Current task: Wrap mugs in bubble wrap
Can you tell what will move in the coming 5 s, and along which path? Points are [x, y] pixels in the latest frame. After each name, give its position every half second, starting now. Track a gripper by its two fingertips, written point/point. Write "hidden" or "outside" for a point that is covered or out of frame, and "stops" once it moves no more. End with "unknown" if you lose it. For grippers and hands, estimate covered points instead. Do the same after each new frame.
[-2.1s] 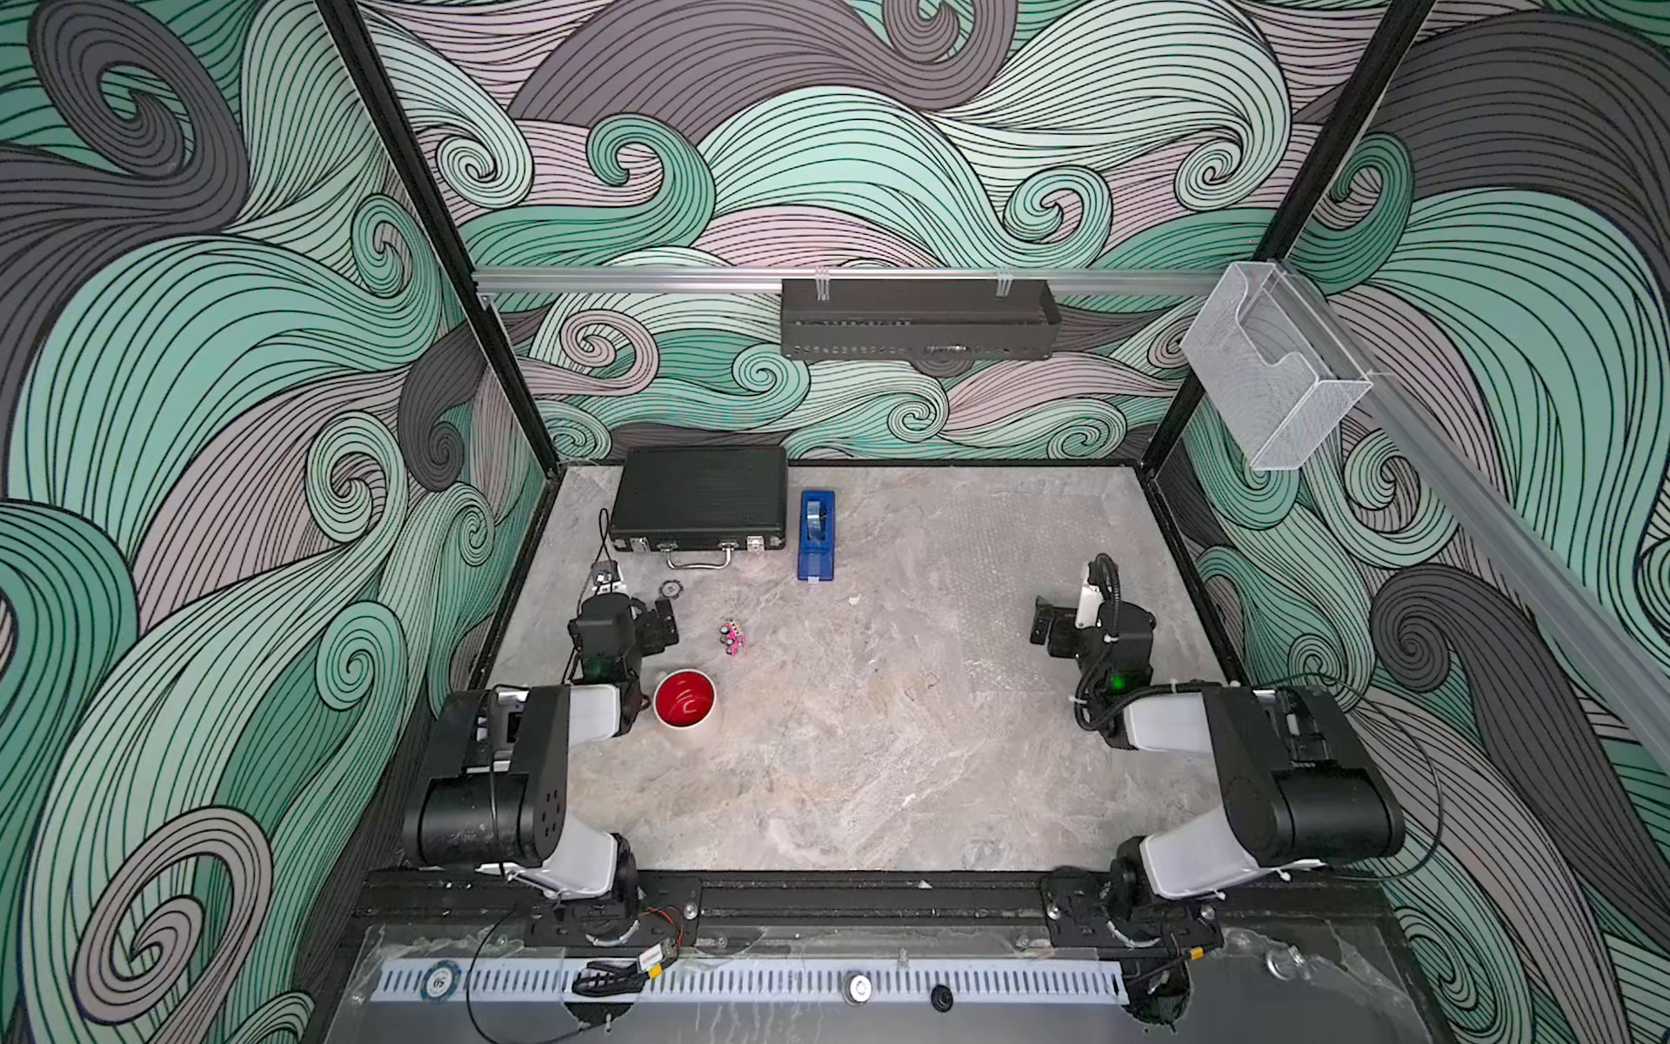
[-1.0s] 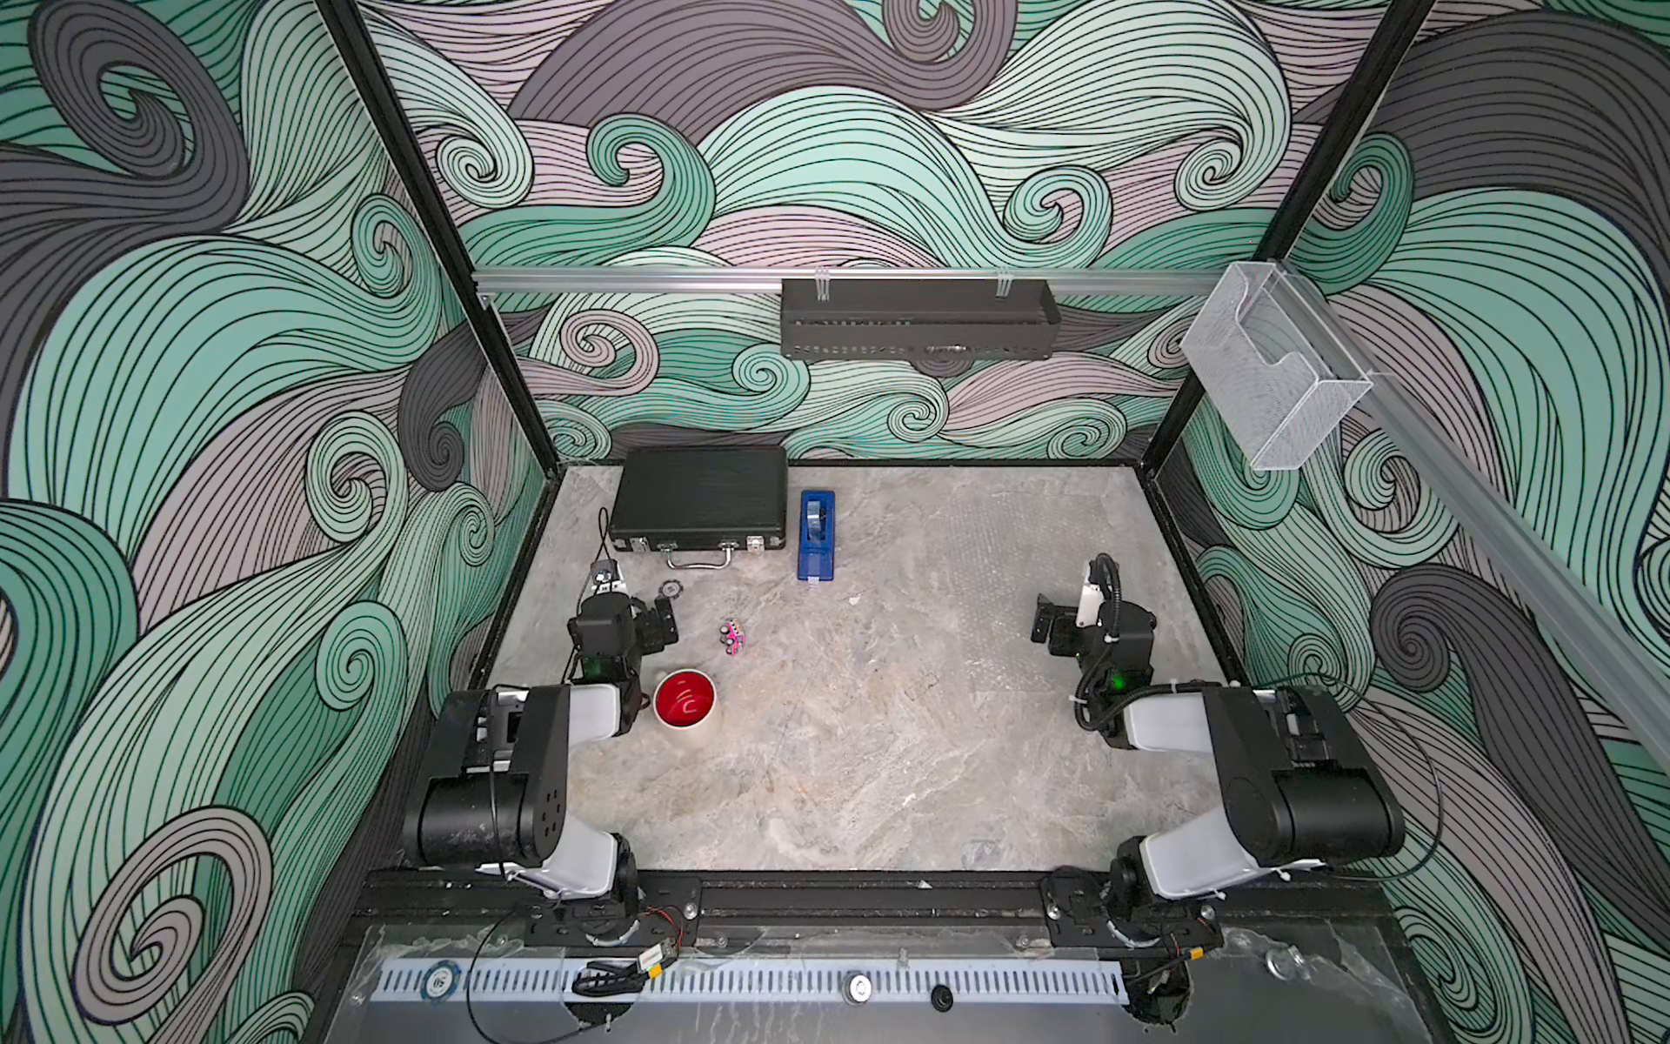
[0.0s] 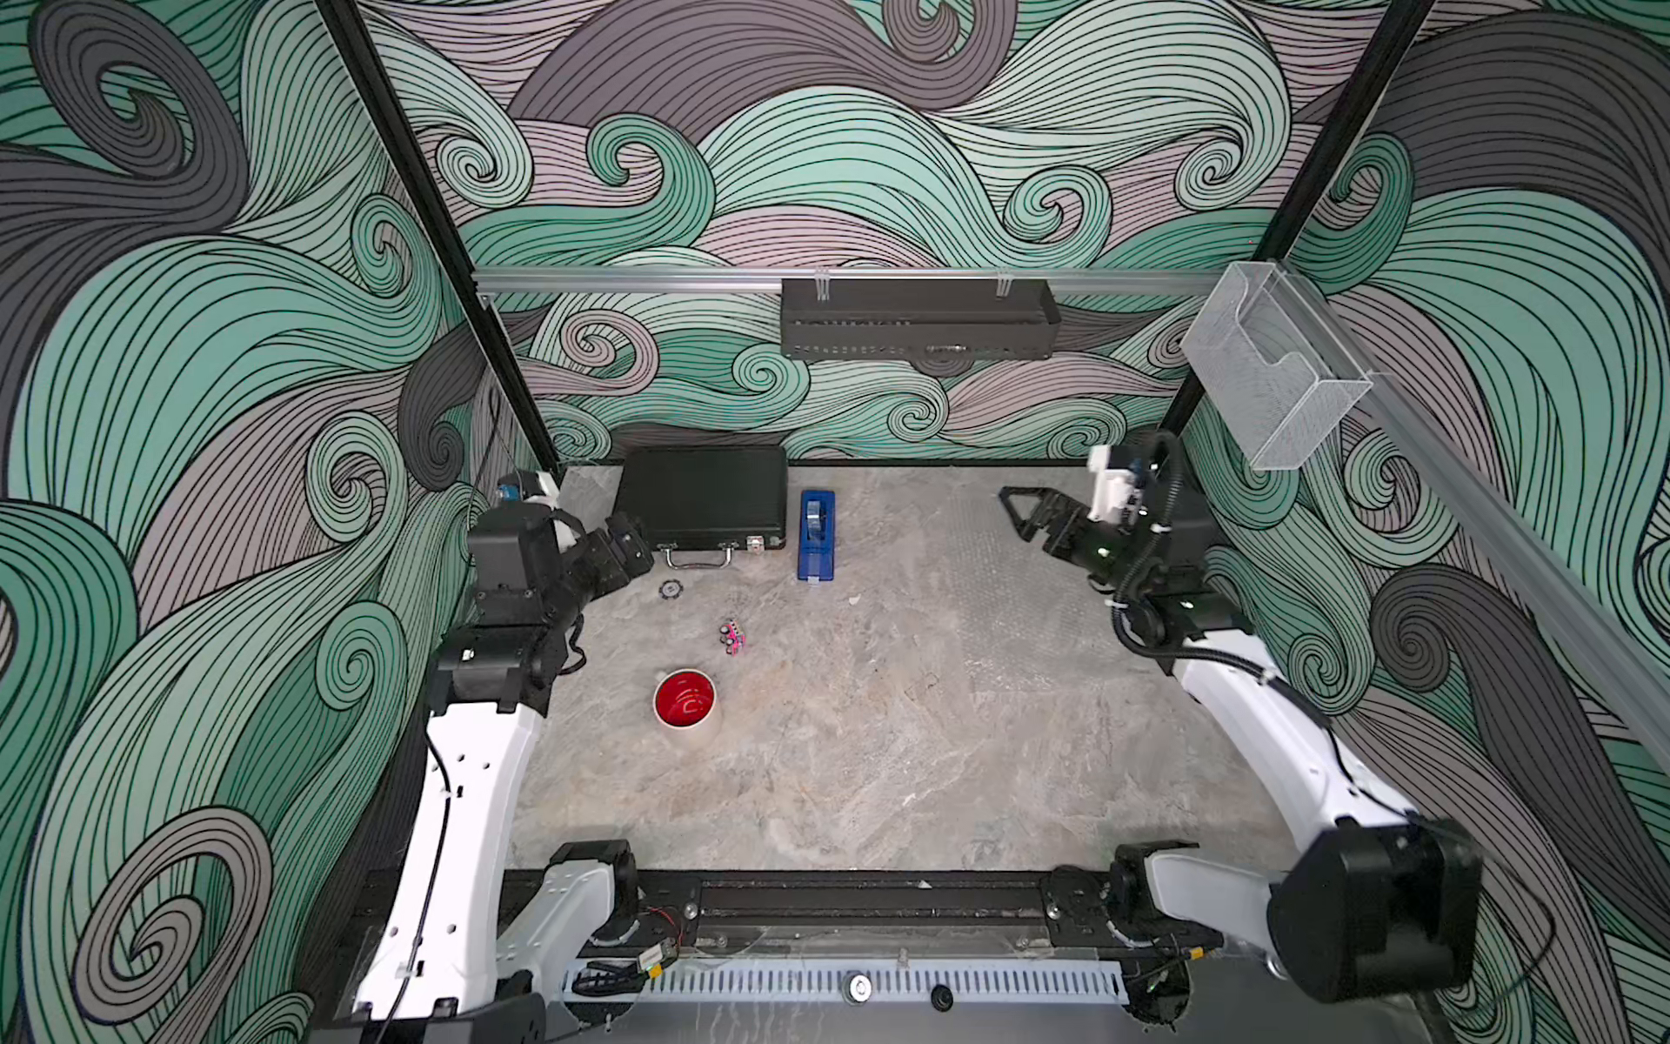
clear bubble wrap sheet: [952, 600] [952, 600] [952, 600] [952, 600] [952, 600] [942, 645] [934, 686] [934, 686] [934, 686] [924, 694] [909, 705]
robot's left gripper: [572, 551]/[637, 520] [618, 686]/[667, 658] [633, 704]/[672, 685] [625, 695]/[670, 672] [686, 638]/[723, 612] [727, 608]/[765, 590] [771, 619]/[808, 602] [836, 612]/[879, 611] [808, 627]/[847, 628] [797, 678]/[799, 678] [785, 687]/[786, 687]
robot's right gripper: [1004, 491]/[1043, 508] [801, 615]/[844, 617] [836, 615]/[883, 618] [972, 643]/[1028, 638] [970, 616]/[998, 618] [944, 690]/[945, 689] [953, 698]/[979, 634] [1043, 659]/[1087, 688] [1036, 658]/[1065, 674] [1020, 673]/[1021, 674] [1003, 676]/[1004, 676]

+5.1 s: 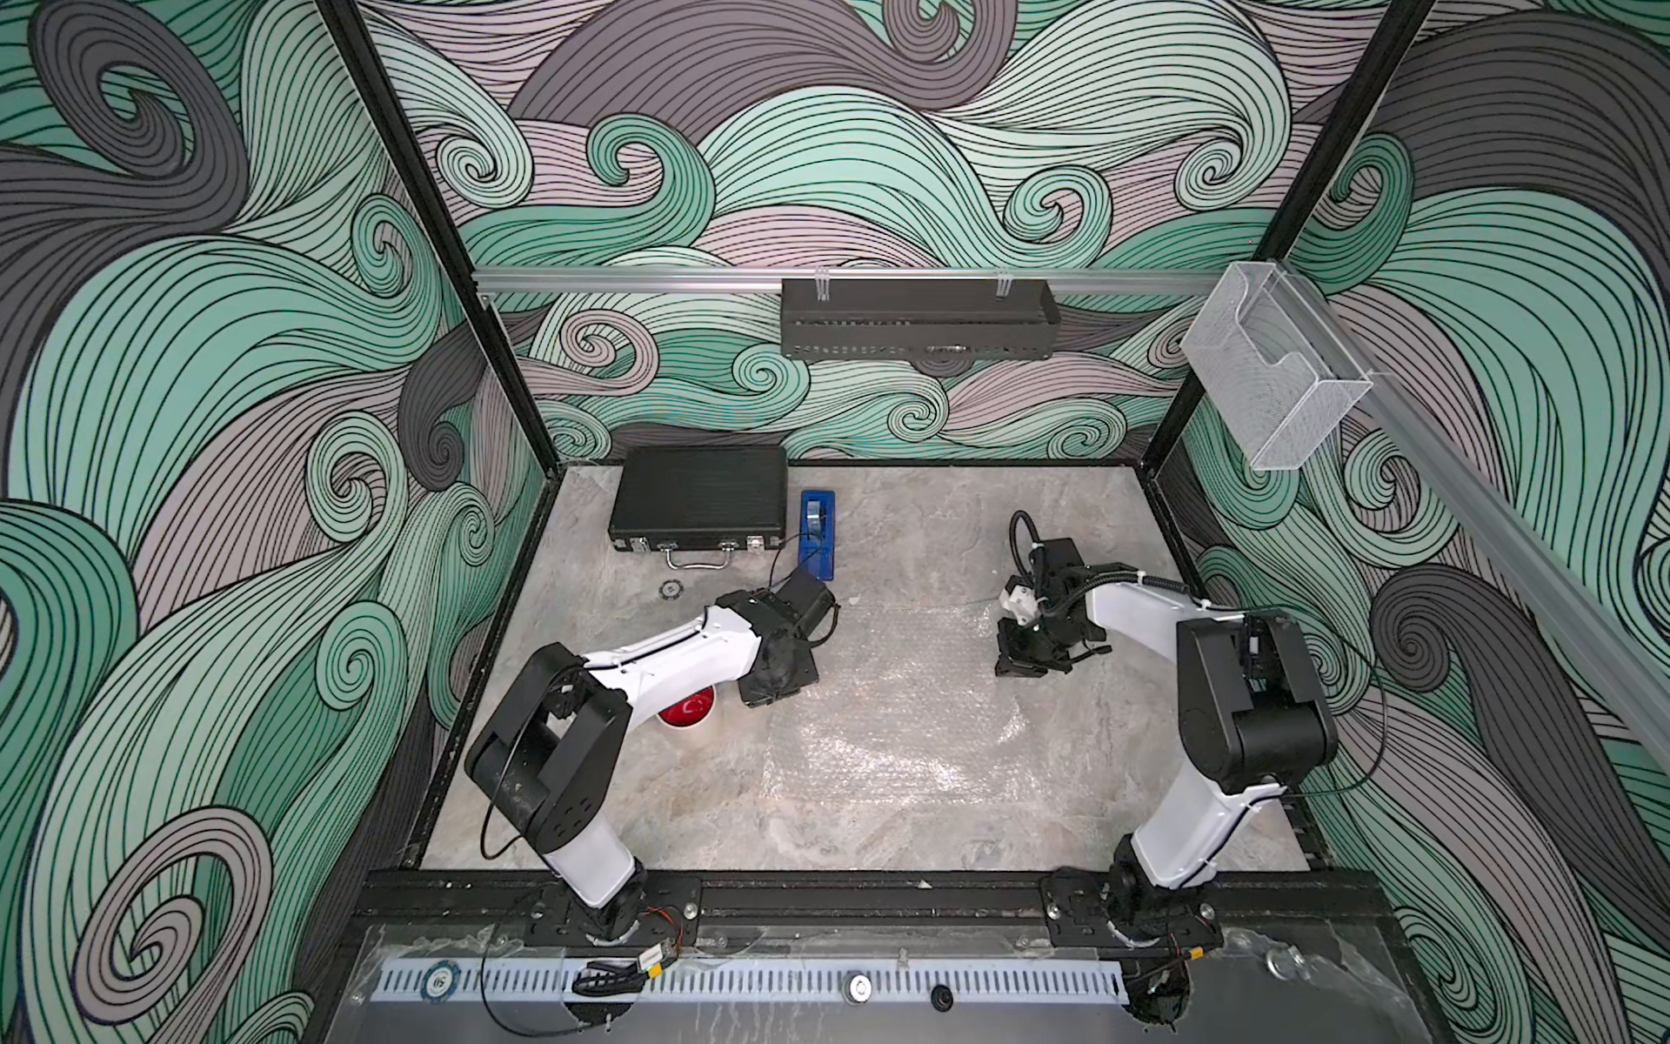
white mug with red interior: [686, 699] [686, 699] [686, 699] [686, 699] [686, 699] [775, 676] [884, 669] [889, 691] stops
robot's left gripper: [783, 685]/[784, 685] [760, 686]/[778, 681] [613, 641]/[662, 610] [629, 723]/[668, 695] [661, 731]/[670, 725] [734, 656]/[737, 655] [869, 669]/[873, 669] [857, 681]/[860, 682] [820, 640]/[867, 643] [711, 721]/[754, 699] [706, 763]/[750, 738]
robot's right gripper: [997, 673]/[999, 673] [991, 670]/[994, 670] [979, 590]/[1022, 597] [824, 630]/[852, 636] [827, 612]/[854, 618] [917, 597]/[947, 610] [1015, 611]/[1052, 635] [1007, 618]/[1043, 642] [995, 636]/[1031, 653] [978, 615]/[1003, 618] [949, 597]/[950, 597]

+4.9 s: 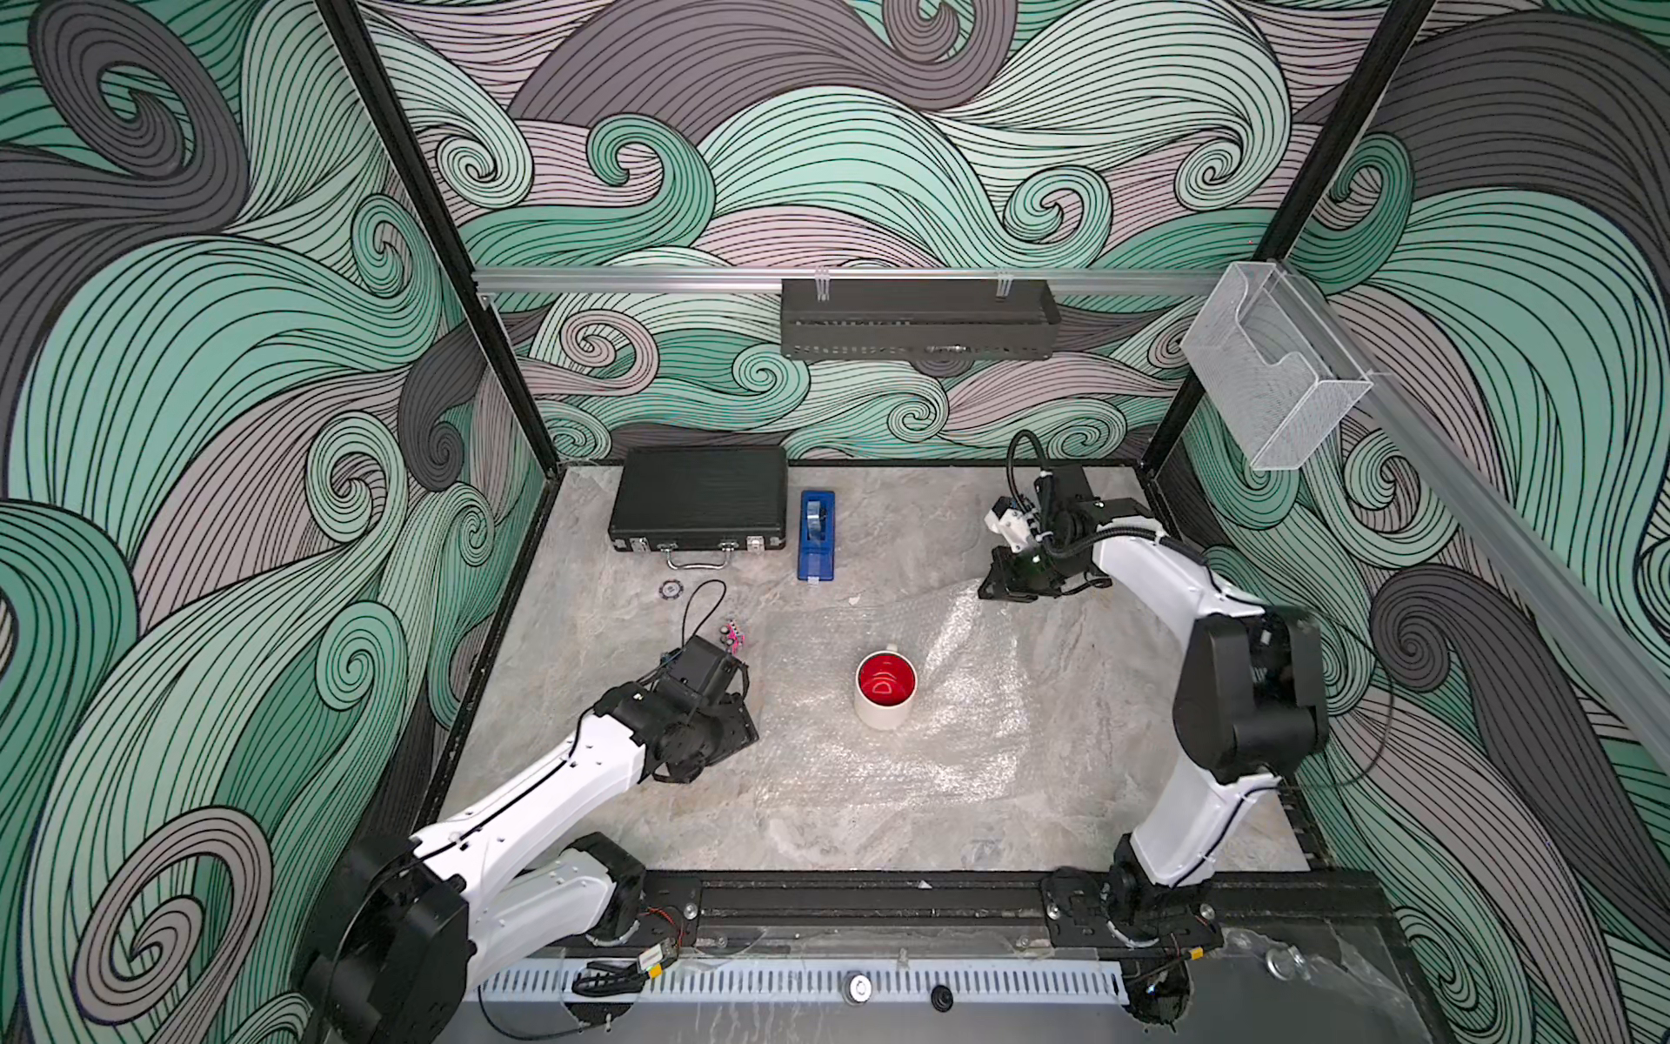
robot's left gripper: [706, 751]/[749, 727] [714, 776]/[758, 751] [794, 698]/[828, 667] [788, 694]/[822, 664] [748, 741]/[785, 710] [743, 797]/[785, 775] [774, 776]/[776, 775] [862, 677]/[864, 676] [890, 672]/[891, 671] [876, 657]/[900, 643] [827, 706]/[867, 684]
robot's right gripper: [981, 596]/[982, 597] [876, 689]/[877, 689] [861, 689]/[878, 685] [891, 640]/[926, 628] [889, 686]/[916, 666] [880, 689]/[907, 669] [880, 690]/[908, 673] [904, 649]/[937, 641] [898, 677]/[933, 675] [887, 686]/[915, 685] [884, 684]/[913, 683]

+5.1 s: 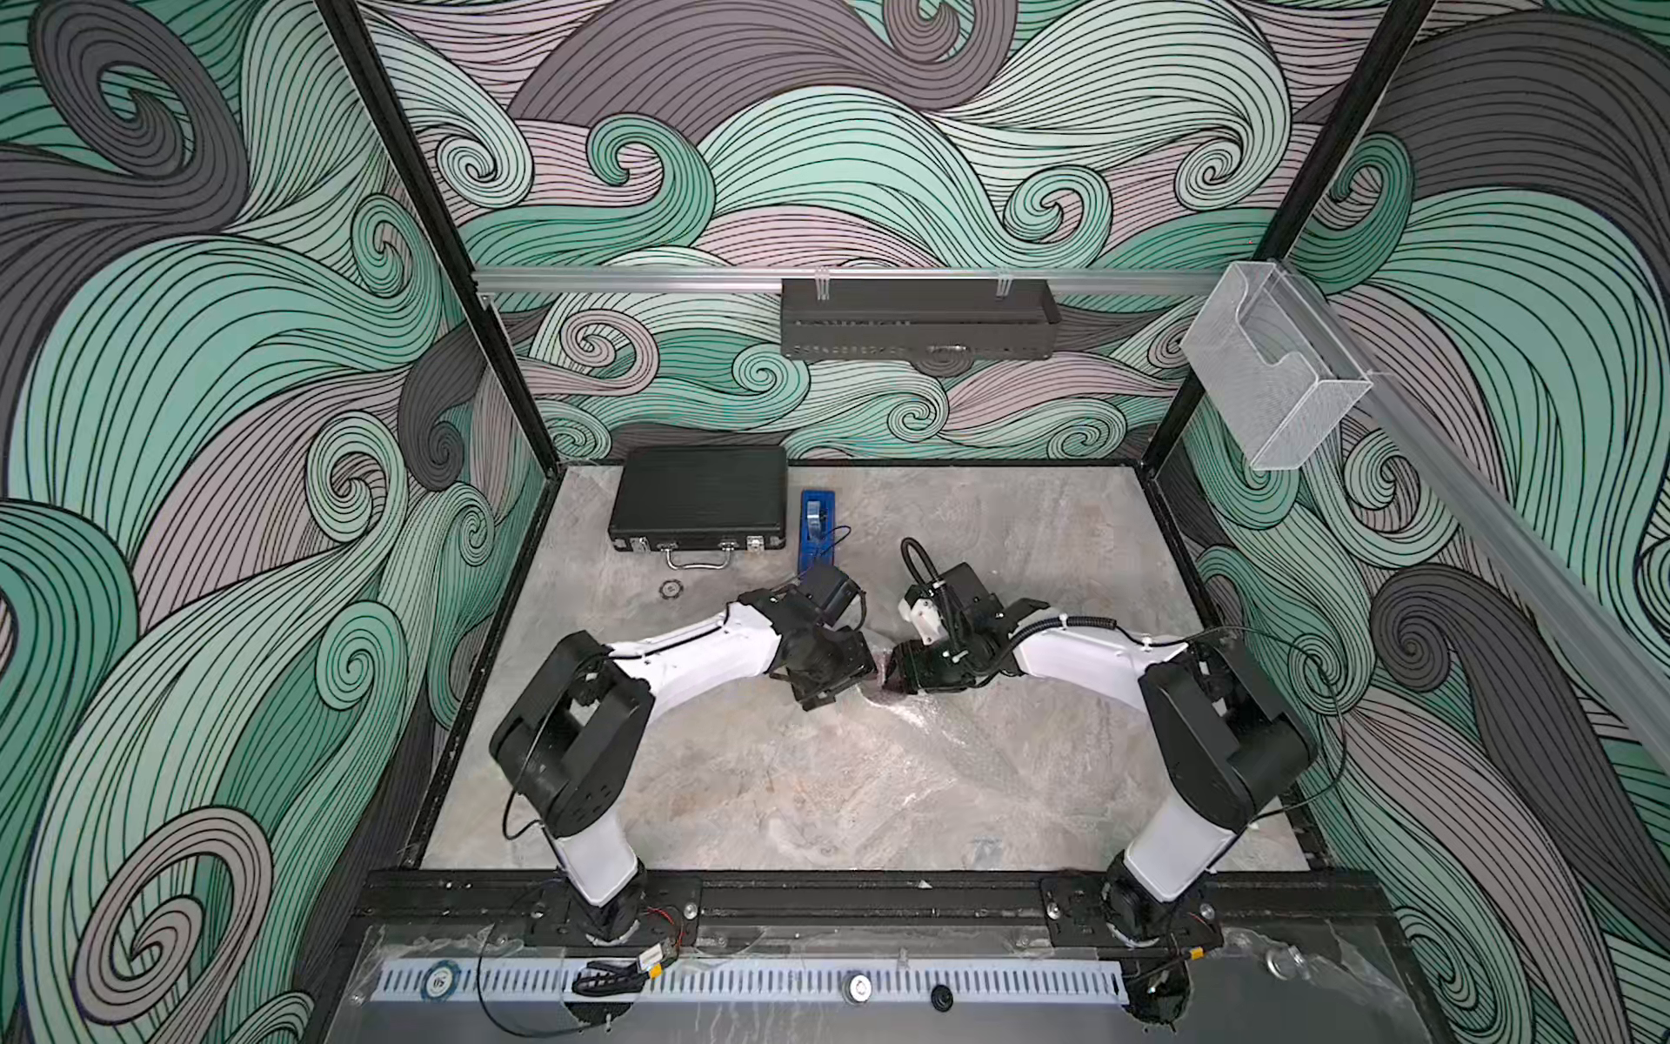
clear bubble wrap sheet: [926, 710] [929, 701] [932, 694] [927, 690] [912, 677] [900, 665] stops
robot's left gripper: [836, 698]/[875, 677] [853, 696]/[866, 690] [858, 695]/[870, 688] [859, 695]/[871, 689] [865, 692]/[877, 686] [871, 688]/[883, 681] [865, 672]/[890, 660] [830, 669]/[854, 656] [848, 655]/[881, 639] [912, 636]/[940, 623] [932, 634]/[942, 626]
robot's right gripper: [884, 684]/[913, 683] [919, 634]/[959, 637] [1037, 702]/[1055, 763] [1018, 702]/[1019, 708] [940, 662]/[941, 663] [892, 648]/[893, 649] [895, 656]/[911, 668] [889, 622]/[916, 640] [959, 681]/[960, 682] [937, 632]/[937, 633] [918, 646]/[918, 647]

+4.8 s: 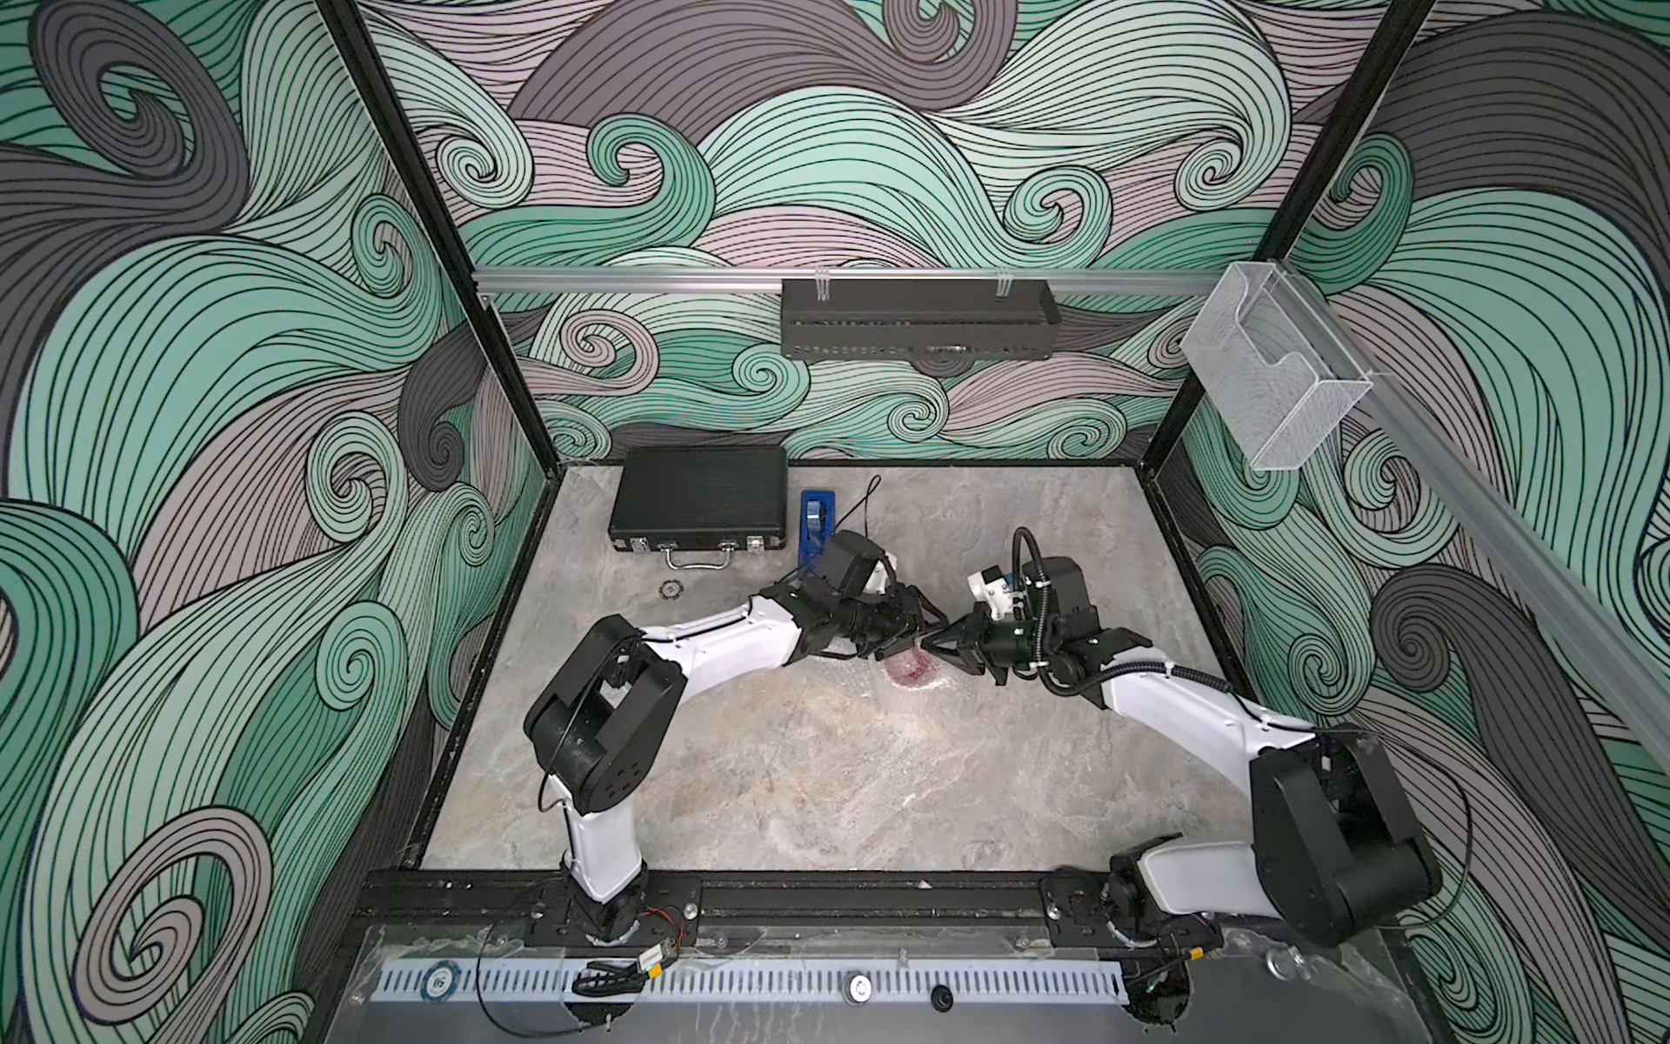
clear bubble wrap sheet: [903, 658] [902, 658] [901, 658] [888, 655] [875, 652] [868, 659] [864, 665] [861, 667] [859, 668] [881, 668] [903, 668]
robot's left gripper: [923, 638]/[948, 622] [930, 635]/[931, 635] [907, 648]/[907, 648] [854, 649]/[888, 633] [789, 702]/[817, 667] [806, 655]/[827, 623] [765, 676]/[786, 634] [742, 700]/[765, 656] [773, 658]/[774, 656] [906, 614]/[906, 614] [927, 646]/[928, 645]
robot's right gripper: [922, 643]/[923, 644] [920, 643]/[934, 660] [941, 662]/[970, 682] [916, 677]/[933, 682] [923, 679]/[942, 680] [921, 677]/[941, 678] [922, 677]/[942, 678] [922, 677]/[941, 678] [920, 678]/[940, 679] [916, 678]/[935, 679] [918, 674]/[949, 679]

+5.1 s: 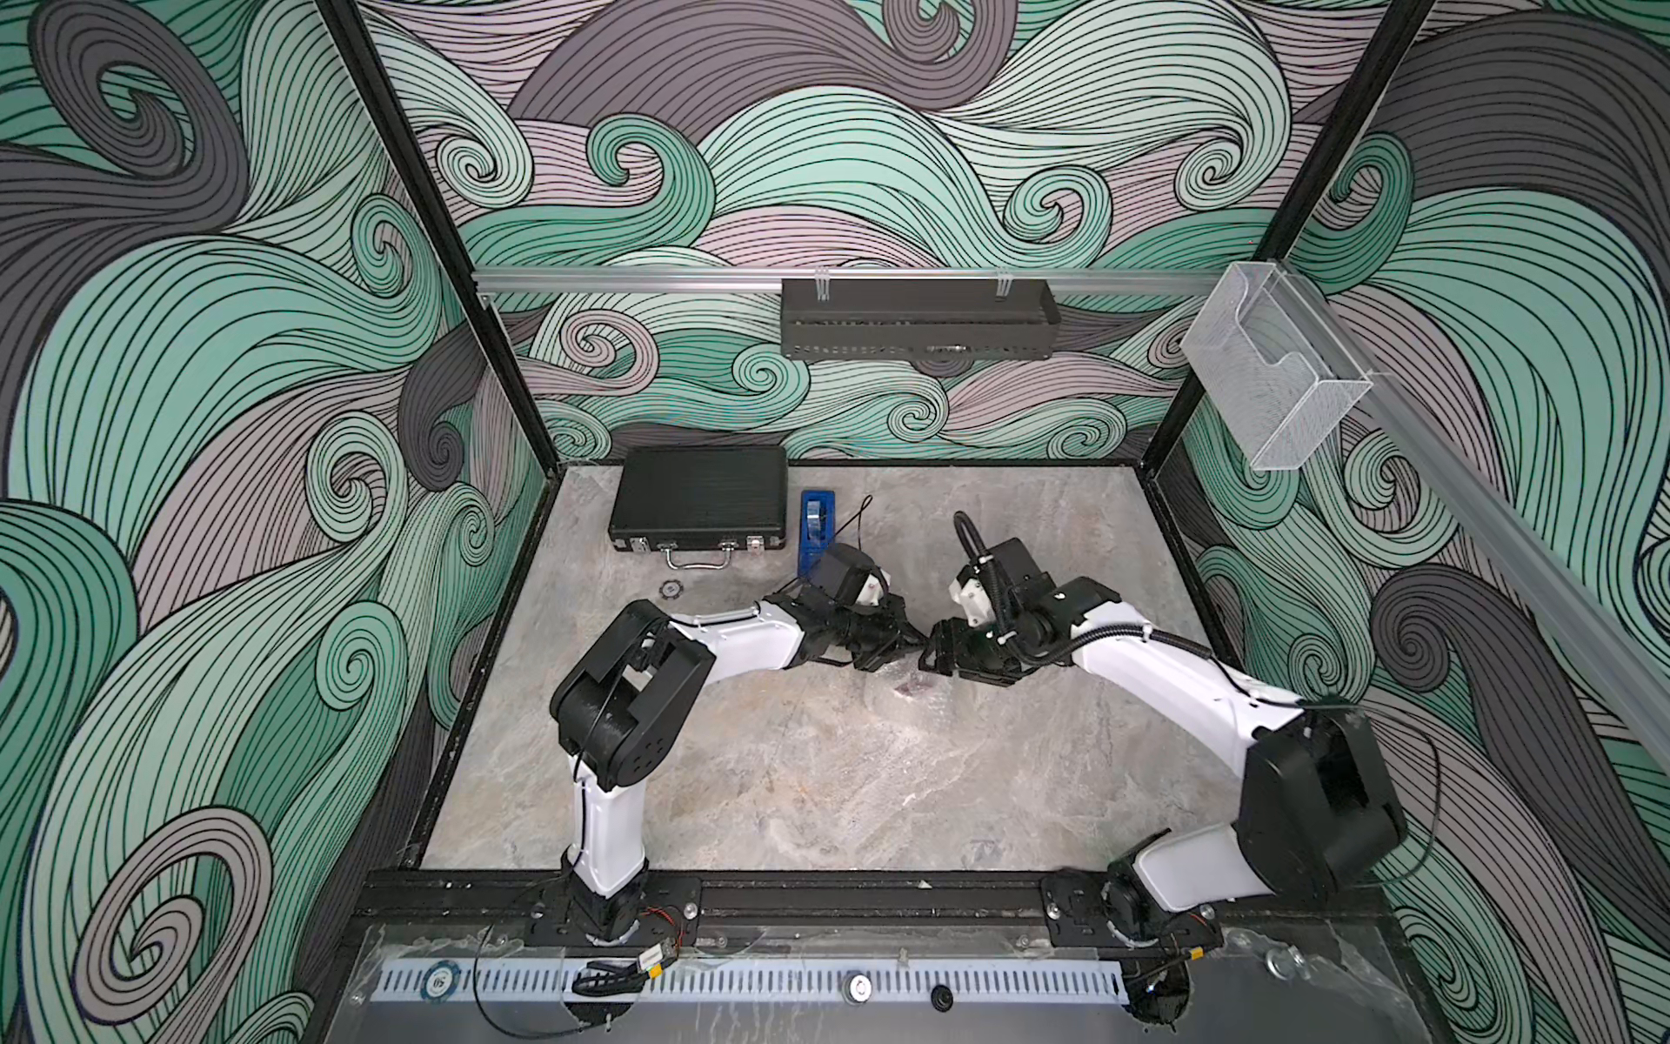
white mug with red interior: [916, 671] [914, 670] [912, 669] [911, 667] [902, 667] [882, 671] [817, 682] [757, 692] stops
clear bubble wrap sheet: [908, 668] [906, 665] [904, 662] [904, 659] [899, 661] [882, 671] [819, 683] [759, 694] stops
robot's left gripper: [927, 645]/[928, 645] [927, 645]/[928, 645] [887, 637]/[921, 613] [857, 691]/[893, 666] [880, 679]/[890, 674] [850, 682]/[858, 680] [764, 692]/[771, 690] [727, 708]/[734, 705] stops
robot's right gripper: [921, 666]/[957, 673] [901, 675]/[945, 697] [913, 681]/[939, 692] [913, 681]/[935, 691] [909, 668]/[934, 679] [905, 641]/[939, 659] [875, 631]/[905, 649] [799, 676]/[838, 684] [753, 688]/[799, 691] stops

